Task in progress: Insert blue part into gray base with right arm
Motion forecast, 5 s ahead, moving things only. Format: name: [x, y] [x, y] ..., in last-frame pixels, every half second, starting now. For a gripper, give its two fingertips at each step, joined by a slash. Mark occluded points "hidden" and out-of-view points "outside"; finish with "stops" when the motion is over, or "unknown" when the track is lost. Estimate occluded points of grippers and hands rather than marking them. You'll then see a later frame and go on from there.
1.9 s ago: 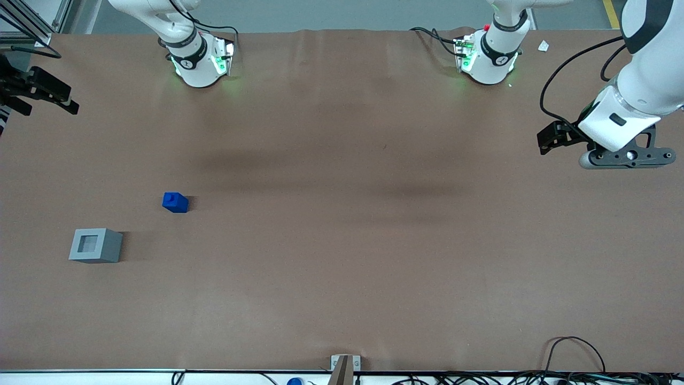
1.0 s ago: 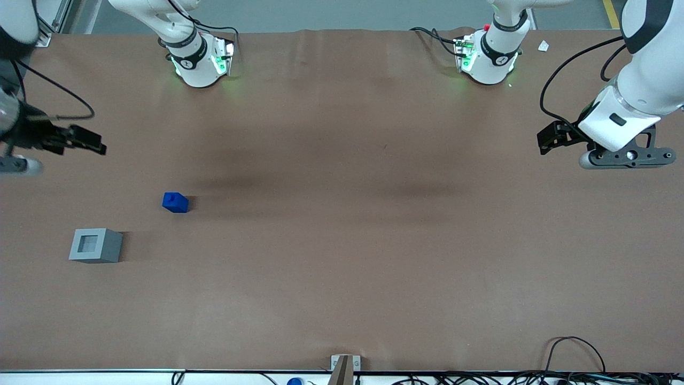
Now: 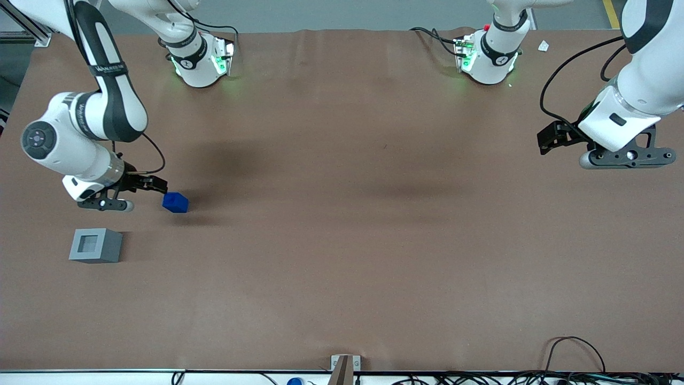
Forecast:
blue part: [175, 202] [175, 202] [175, 202] [175, 202] [175, 202] [171, 208] [138, 216] [95, 233] [75, 242] stops
gripper: [138, 190]/[166, 191] [149, 192]/[175, 194] [154, 193]/[178, 195] [159, 195]/[183, 197] [164, 196]/[185, 198] [166, 201]/[180, 202] [130, 208]/[146, 210] [77, 223]/[95, 223] [63, 238]/[80, 238] stops

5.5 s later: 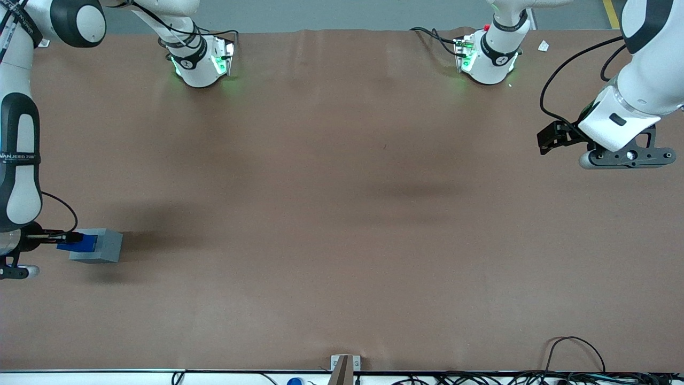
gripper: [68, 236]/[84, 237] [68, 236]/[84, 237] [68, 236]/[84, 237] [69, 236]/[85, 236] [70, 236]/[86, 237] [76, 237]/[92, 237] [62, 242]/[92, 243] [28, 229]/[65, 227] outside/[43, 173] [11, 133]/[54, 131] [33, 127]/[76, 125]

